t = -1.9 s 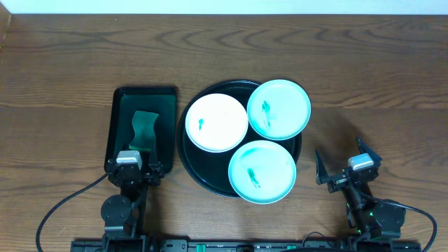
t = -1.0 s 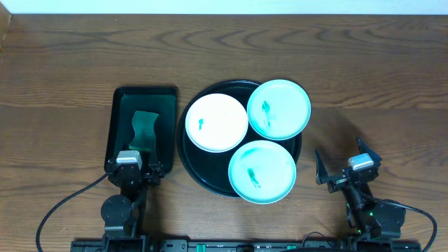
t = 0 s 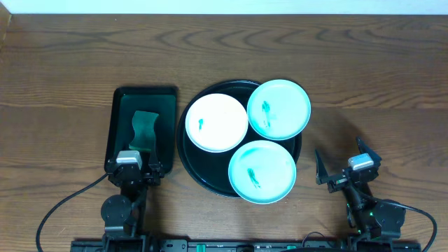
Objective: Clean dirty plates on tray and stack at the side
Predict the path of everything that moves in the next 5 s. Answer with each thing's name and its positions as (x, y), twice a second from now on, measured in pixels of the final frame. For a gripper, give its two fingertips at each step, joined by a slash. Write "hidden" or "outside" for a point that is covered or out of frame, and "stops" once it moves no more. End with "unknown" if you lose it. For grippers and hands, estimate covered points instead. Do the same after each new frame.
robot's left gripper: (125, 144)/(153, 142) (125, 144)/(153, 142) (125, 144)/(153, 142) (125, 143)/(153, 142) (125, 144)/(153, 143) (119, 142)/(148, 141) (108, 117)/(141, 115) (128, 117)/(156, 115) (120, 119)/(146, 114) (109, 122)/(135, 116) (109, 124)/(135, 117)
robot's right gripper: (316, 149)/(354, 138) (316, 149)/(354, 138) (316, 149)/(354, 138) (316, 150)/(353, 138) (315, 150)/(352, 138) (316, 148)/(352, 138) (321, 123)/(356, 120) (308, 108)/(337, 107) (257, 118)/(272, 116) (239, 126)/(251, 126) (241, 128)/(254, 127)

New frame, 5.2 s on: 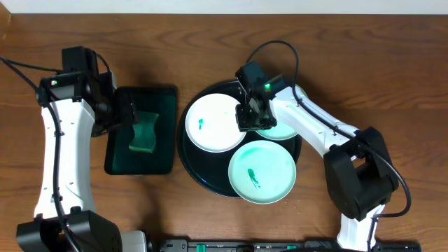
green sponge: (143, 132) (143, 132) (143, 132) (143, 132) (143, 132) (143, 131) (138, 126) (147, 124) (176, 127) (205, 130) (210, 127)
robot's left gripper: (108, 123)/(135, 116) (108, 118)/(134, 112) (110, 120)/(136, 113) (109, 122)/(135, 115) (120, 130)/(140, 126) (139, 138)/(152, 135) (148, 136)/(150, 136) (138, 118)/(140, 118) (191, 125)/(193, 124) (209, 133)/(211, 133) (213, 131)/(215, 130)
robot's right gripper: (241, 127)/(253, 126) (241, 126)/(251, 125) (242, 131)/(249, 131) (243, 128)/(245, 128) (242, 127)/(242, 127) stops

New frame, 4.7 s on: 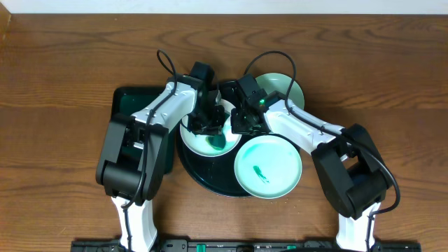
mint green plate: (273, 103) (273, 104) (271, 103) (267, 99) (265, 98) stops
green sponge: (216, 132) (206, 125) (197, 124) (194, 130) (212, 134) (207, 128) (201, 131) (196, 128) (205, 129) (192, 122) (162, 110)
robot's left gripper: (220, 133)/(222, 133) (203, 125)/(205, 125) (195, 116)/(197, 117) (193, 134)/(195, 134) (215, 133)/(217, 133) (203, 127)/(205, 126) (193, 131)/(195, 130) (205, 123)/(207, 123) (203, 136)/(205, 135) (191, 115)/(193, 115) (153, 100)/(155, 99)

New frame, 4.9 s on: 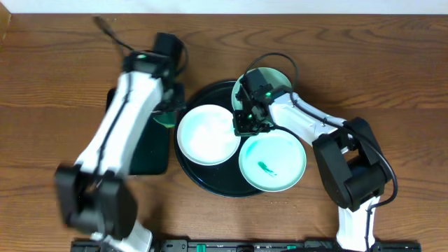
white plate: (209, 135) (211, 127) (214, 118) (217, 113) (221, 102) (311, 77) (345, 101) (338, 111) stops
mint green plate: (273, 160) (273, 160) (273, 160) (273, 160) (273, 160) (273, 160) (273, 160) (273, 160) (273, 160) (272, 160) (251, 151)
green sponge: (166, 111) (147, 109) (128, 108) (127, 109) (134, 111) (174, 92) (162, 91) (157, 91) (155, 92) (154, 95) (153, 97)
robot's left gripper: (162, 105)/(164, 105) (133, 103)/(135, 102) (118, 105)/(120, 105) (121, 111)/(123, 110) (132, 109)/(134, 108) (171, 93)/(173, 92) (159, 93)/(161, 92) (151, 90)/(153, 90) (151, 93)/(153, 93) (151, 94)/(153, 94) (149, 98)/(151, 97)
robot's right gripper: (238, 133)/(238, 133) (241, 113)/(241, 113) (232, 106)/(232, 106) (232, 107)/(232, 107) (254, 89)/(254, 89) (349, 81)/(349, 81) (381, 109)/(381, 109) (360, 123)/(374, 126) (309, 132)/(323, 134) (298, 154)/(306, 153) (294, 153)/(294, 153)

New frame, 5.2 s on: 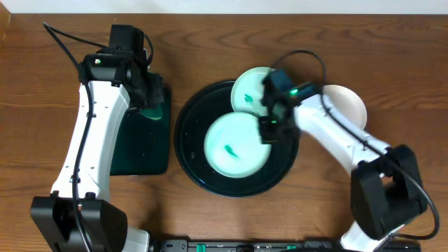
mint green plate: (238, 145) (216, 141) (214, 141) (213, 141) (212, 140) (211, 140) (211, 140) (211, 140) (211, 140) (211, 141) (208, 137)
green sponge: (153, 98) (153, 98) (158, 104) (165, 112) (182, 129) (199, 146) (198, 144) (202, 144) (202, 141) (212, 150) (195, 139)
robot's left gripper: (148, 98)/(150, 97) (148, 98)/(150, 98) (149, 104)/(151, 103) (162, 112)/(164, 111) (192, 137)/(194, 136) (199, 147)/(201, 146) (214, 143)/(216, 142) (196, 146)/(197, 145) (203, 138)/(205, 138) (211, 153)/(213, 152) (193, 135)/(195, 135)
robot's right gripper: (268, 140)/(268, 140) (240, 145)/(246, 145) (235, 138)/(243, 136) (241, 131)/(241, 131) stops

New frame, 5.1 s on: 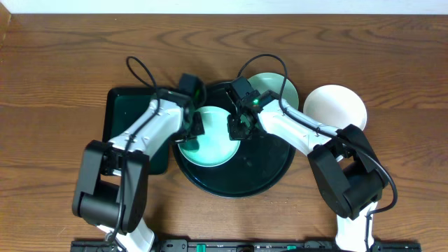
mint green plate: (208, 137) (217, 127) (224, 119) (216, 110) (220, 137) (316, 78) (335, 104) (334, 111) stops
green sponge: (190, 135) (150, 118) (125, 111) (125, 111) (125, 111) (124, 108) stops
robot's left gripper: (186, 135)/(188, 135) (158, 103)/(160, 102) (121, 110)/(123, 109) (121, 110)/(123, 109) (121, 111)/(123, 110) (121, 107)/(123, 106) (117, 104)/(119, 103) stops
robot's right gripper: (239, 134)/(239, 134) (241, 131)/(241, 131) (250, 107)/(250, 107) (239, 103)/(239, 103) (241, 116)/(241, 116) (352, 83)/(352, 83) (367, 114)/(367, 114) (356, 108)/(370, 113) (292, 85)/(308, 82) (284, 85)/(294, 82) (286, 92)/(286, 92)

